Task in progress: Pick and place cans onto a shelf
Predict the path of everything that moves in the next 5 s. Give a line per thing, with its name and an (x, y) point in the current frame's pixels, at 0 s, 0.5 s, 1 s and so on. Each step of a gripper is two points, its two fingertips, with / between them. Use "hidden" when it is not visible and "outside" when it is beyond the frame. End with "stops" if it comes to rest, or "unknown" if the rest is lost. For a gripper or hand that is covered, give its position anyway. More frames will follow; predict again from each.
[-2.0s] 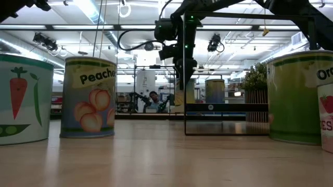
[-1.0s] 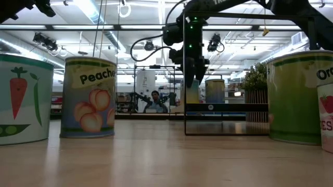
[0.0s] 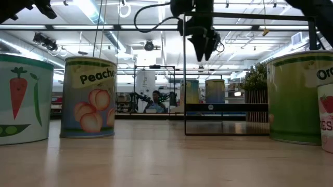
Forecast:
robot's right gripper: (200, 61)/(207, 60) (231, 76)/(234, 73) (225, 90)/(224, 87) (234, 90)/(233, 86) (238, 64)/(243, 67) outside/(216, 0) outside outside outside (303, 38)/outside (332, 45)/outside

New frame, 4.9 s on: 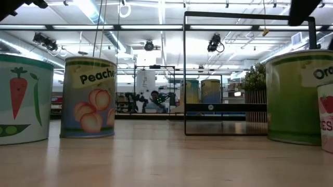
green oranges can: (304, 98) (298, 108) (292, 110) (285, 111) (283, 109) (271, 57) hidden hidden hidden (213, 25) (219, 52)
robot's right gripper: (304, 46)/outside (315, 65)/outside (301, 46)/(326, 65) (262, 98)/(303, 113) (285, 129)/(315, 131) (271, 76)/(284, 91) outside outside outside/(196, 2) (206, 28)/(208, 40) (211, 55)/(214, 64)

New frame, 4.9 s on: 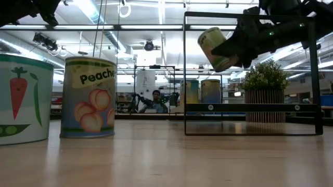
green oranges can: (218, 50) (224, 60) (226, 67) (220, 76) (216, 82) (214, 80) (213, 75) (212, 70) (211, 64) (213, 70) (218, 86)
robot's left gripper: outside outside outside outside (93, 21)/(92, 14) (123, 34)/(125, 29) (159, 52)/(163, 49) (186, 58)/(190, 56) (193, 53)/(197, 50) (189, 53)/(193, 50) (185, 57)/(188, 55)
robot's right gripper: (211, 54)/(214, 62) (217, 63)/(220, 73) (224, 74)/(228, 82) (212, 83)/(215, 88) (212, 84)/(212, 89) (211, 86)/(211, 90) (210, 75)/(208, 80) (206, 68)/(203, 73) (204, 67)/(202, 72) (204, 76)/(203, 79) (211, 95)/(210, 97)

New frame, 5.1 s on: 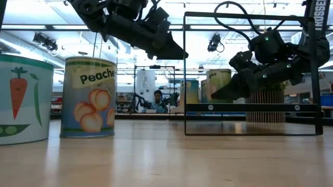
robot's left gripper: (185, 57)/(188, 55) (185, 57)/(188, 55) (185, 57)/(188, 55) (185, 57)/(188, 55) (185, 58)/(188, 56) (185, 57)/(189, 55) (186, 54)/(190, 52) (189, 51)/(191, 49) (174, 55)/(171, 53) (143, 61)/(140, 54) (127, 27)/(125, 15)
robot's right gripper: (211, 96)/(211, 98) (213, 95)/(213, 96) (215, 81)/(215, 83) (209, 63)/(210, 66) (210, 66)/(208, 59) (212, 74)/(211, 59) (213, 79)/(211, 65) (212, 77)/(211, 65) (200, 55)/(201, 50) (210, 2)/(208, 7) (235, 0)/(228, 7)

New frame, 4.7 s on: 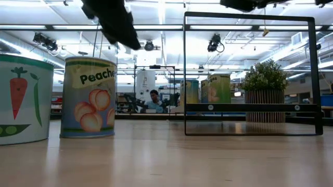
peaches can: (89, 98) (89, 98) (89, 98) (89, 98) (90, 98) (90, 98) (92, 98) (95, 99) (126, 75) (163, 62) (181, 74)
robot's left gripper: (136, 47)/(132, 37) (117, 34)/(115, 21) (77, 14)/outside (49, 46)/(46, 30) (60, 63)/(59, 47) (78, 81)/(87, 71) (87, 89)/(98, 81) (90, 93)/(99, 88) (117, 72)/(125, 61) (162, 60)/(170, 52) (177, 71)/(186, 64)
robot's right gripper: outside/(219, 3) (237, 5)/(230, 12) (238, 11)/(231, 16) (238, 11)/(231, 17) (237, 13)/(230, 18) (236, 13)/(229, 18) (236, 13)/(229, 18) (236, 14)/(229, 19) (236, 14)/(229, 19) (236, 14)/(229, 18) (232, 16)/(227, 20)

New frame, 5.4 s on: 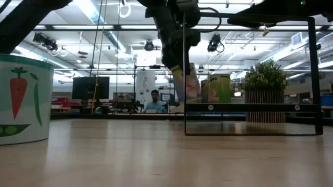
peaches can: (186, 84) (187, 87) (187, 87) (187, 88) (184, 89) (181, 90) (178, 90) (176, 90) (174, 90) (157, 96) (121, 108)
robot's left gripper: (182, 80)/(188, 75) (182, 87)/(187, 83) (184, 87)/(185, 86) (186, 82)/(184, 87) (182, 81)/(181, 87) (178, 79)/(179, 87) (172, 79)/(174, 87) (172, 78)/(174, 86) (168, 76)/(169, 86) (176, 77)/(179, 85) (151, 77)/(151, 78)

